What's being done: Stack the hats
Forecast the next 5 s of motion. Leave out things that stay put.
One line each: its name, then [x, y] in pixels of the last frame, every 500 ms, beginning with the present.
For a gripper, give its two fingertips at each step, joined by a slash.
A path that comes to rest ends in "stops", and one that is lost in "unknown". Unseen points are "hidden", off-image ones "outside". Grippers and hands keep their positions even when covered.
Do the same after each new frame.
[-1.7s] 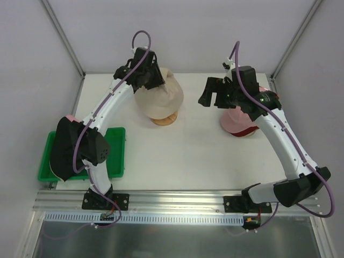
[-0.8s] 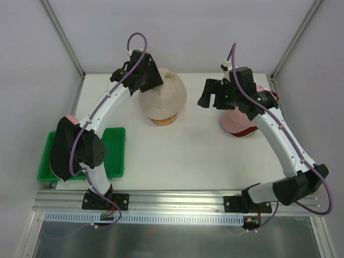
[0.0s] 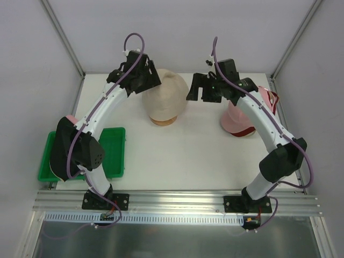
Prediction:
robot's left gripper: [147, 88]/[160, 83] [144, 88]/[156, 83] [146, 91]/[156, 87] [146, 92]/[155, 88] [154, 95]/[164, 92] [156, 99]/[166, 96] [155, 101]/[166, 99] [137, 99]/[151, 95] [84, 151]/[100, 140] [84, 154]/[99, 148] [88, 151]/[96, 149]
robot's right gripper: [187, 99]/[203, 100] [176, 94]/[192, 95] [174, 97]/[189, 99] [175, 108]/[190, 110] [175, 112]/[189, 114] [176, 113]/[191, 115] [178, 115]/[193, 117] [181, 108]/[196, 110] [183, 119]/[198, 120] [181, 127]/[195, 127] [182, 127]/[196, 127]

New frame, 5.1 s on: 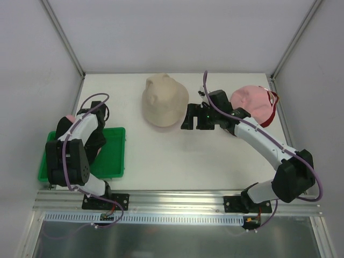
black bucket hat: [73, 148] [73, 148] [73, 148] [73, 148] [73, 148] [73, 148] [73, 148] [73, 148] [72, 147] [73, 144] [80, 138]
robot's left gripper: [88, 151]/[96, 149] [91, 150]/[91, 150] [82, 133]/[89, 132] [90, 151]/[101, 149] [92, 154]/[93, 153] [87, 137]/[88, 137] [88, 149]/[101, 147] [89, 147]/[99, 147] [91, 150]/[92, 150] [84, 135]/[85, 135] [83, 129]/[84, 129]
robot's right gripper: [182, 127]/[196, 127] [182, 128]/[196, 128] [182, 128]/[196, 128] [180, 128]/[194, 129] [181, 128]/[194, 130] [181, 127]/[194, 129] [180, 124]/[193, 126] [179, 127]/[191, 129] [178, 128]/[190, 129] [178, 127]/[190, 129] [174, 121]/[187, 122]

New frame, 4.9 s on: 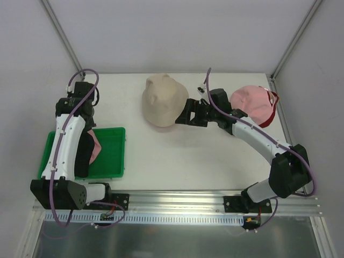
black bucket hat: [76, 143] [92, 124] [109, 106] [129, 91] [147, 79] [144, 82] [146, 84] [149, 77] [150, 77] [153, 85] [159, 90]
robot's left gripper: [82, 131]/[83, 131] [87, 121]/[88, 121] [103, 98]/[103, 98] [128, 73]/[128, 72] [142, 64]/[142, 64] [143, 64]/[143, 64] [143, 66]/[143, 66] [148, 60]/[148, 60] [150, 61]/[150, 61] [148, 69]/[148, 69] [149, 74]/[150, 74]
robot's right gripper: [176, 122]/[188, 123] [170, 115]/[183, 116] [166, 104]/[178, 105] [162, 77]/[170, 86] [162, 64]/[164, 76] [163, 71]/[165, 77] [167, 76]/[167, 77] [166, 74]/[168, 81] [168, 73]/[168, 77] [171, 77]/[171, 77] [178, 83]/[178, 83]

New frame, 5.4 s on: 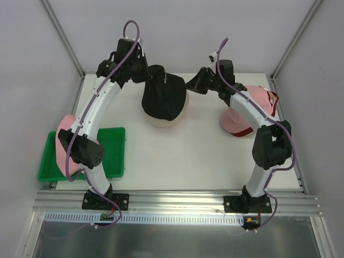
black bucket hat: [163, 95] [163, 95] [164, 97] [164, 97] [165, 98] [166, 98] [166, 98] [166, 99] [165, 102] stops
robot's left gripper: [152, 78]/[153, 78] [148, 78]/[160, 75] [137, 82]/[152, 76] [134, 90]/[146, 82] [136, 102]/[144, 93] [140, 103]/[145, 94] [142, 100]/[143, 99] [142, 101]/[142, 101] [139, 108]/[139, 107] [140, 109]/[140, 109] [137, 109]/[139, 107]
robot's right gripper: [184, 87]/[184, 87] [184, 90]/[184, 90] [187, 91]/[187, 91] [188, 96]/[188, 96] [189, 96]/[189, 96] [191, 97]/[191, 97] [191, 98]/[191, 98] [190, 100]/[190, 100] [190, 102]/[190, 102] stops

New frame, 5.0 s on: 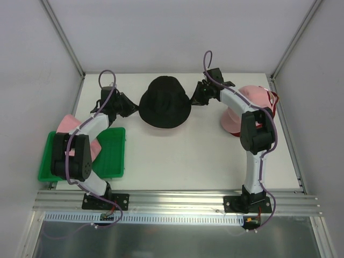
pink bucket hat: [76, 145] [76, 145] [76, 145] [76, 145] [76, 145] [76, 145] [75, 135] [90, 125] [112, 113] [136, 94] [149, 83]
robot's left gripper: [138, 108]/[139, 107] [127, 109]/[135, 103] [94, 125]/[107, 116] [87, 145]/[101, 139] [92, 142]/[104, 138] [95, 144]/[99, 142] [93, 135]/[94, 135] [93, 125]/[94, 125] [102, 103]/[102, 103] [125, 75]/[125, 75] [140, 65]/[141, 65]
robot's right gripper: [190, 103]/[191, 104] [191, 100]/[198, 103] [193, 98]/[201, 101] [183, 112]/[190, 114] [184, 115]/[192, 116] [186, 115]/[192, 117] [186, 114]/[193, 115] [186, 109]/[192, 110] [182, 98]/[188, 100] [172, 82]/[177, 88] [171, 80]/[170, 93]

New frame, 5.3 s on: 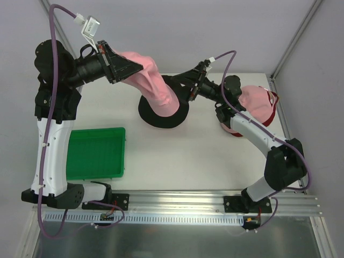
pink bucket hat: [151, 82] [152, 80] [155, 85] [159, 90] [157, 86] [153, 79] [149, 68] [152, 71] [155, 81] [159, 91] [163, 92]
robot's left gripper: [142, 65]/[143, 65] [143, 61]/[144, 61] [147, 67]/[147, 68] [145, 81]/[145, 81] [140, 88]/[140, 88] [134, 81]/[138, 79] [123, 81]/[135, 76] [121, 90]/[133, 86] [128, 99]/[140, 95] [136, 105]/[146, 101] [137, 104]/[147, 100]
robot's right gripper: [171, 77]/[167, 90] [170, 80]/[166, 92] [170, 85]/[169, 88] [170, 86]/[170, 87] [169, 81]/[169, 82] [159, 63]/[159, 63] [153, 42]/[153, 42] [163, 47]/[163, 47] [174, 66]/[174, 66] [178, 80]/[178, 80] [185, 82]/[184, 85]

